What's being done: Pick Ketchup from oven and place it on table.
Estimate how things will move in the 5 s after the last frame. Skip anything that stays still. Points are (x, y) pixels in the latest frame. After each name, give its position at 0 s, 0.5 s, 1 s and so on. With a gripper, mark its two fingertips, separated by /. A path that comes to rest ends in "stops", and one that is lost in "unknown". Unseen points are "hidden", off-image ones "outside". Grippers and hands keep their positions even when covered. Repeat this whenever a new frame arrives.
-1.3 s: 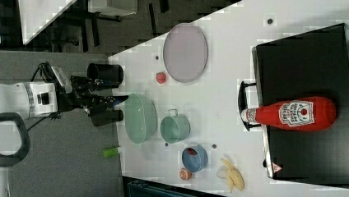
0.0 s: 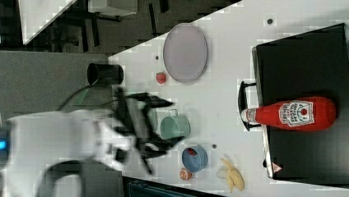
red ketchup bottle: (292, 114) (292, 114) (292, 114) (291, 114) (288, 114) (227, 106) (175, 101) (175, 102) (194, 106) (205, 109) (205, 108)
black robot gripper: (174, 103)/(184, 138) (212, 102)/(218, 135) (250, 100)/(252, 132) (283, 98)/(281, 130) (281, 99)/(279, 129) (225, 91)/(227, 121) (175, 88)/(183, 111) (173, 93)/(184, 107) (192, 98)/(202, 111) (194, 101)/(203, 115) (165, 99)/(175, 117)

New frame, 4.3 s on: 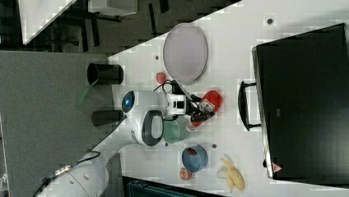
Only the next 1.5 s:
black robot gripper: (204, 101)/(214, 114) (175, 99)/(185, 116) (146, 97)/(157, 118) (121, 96)/(131, 120)

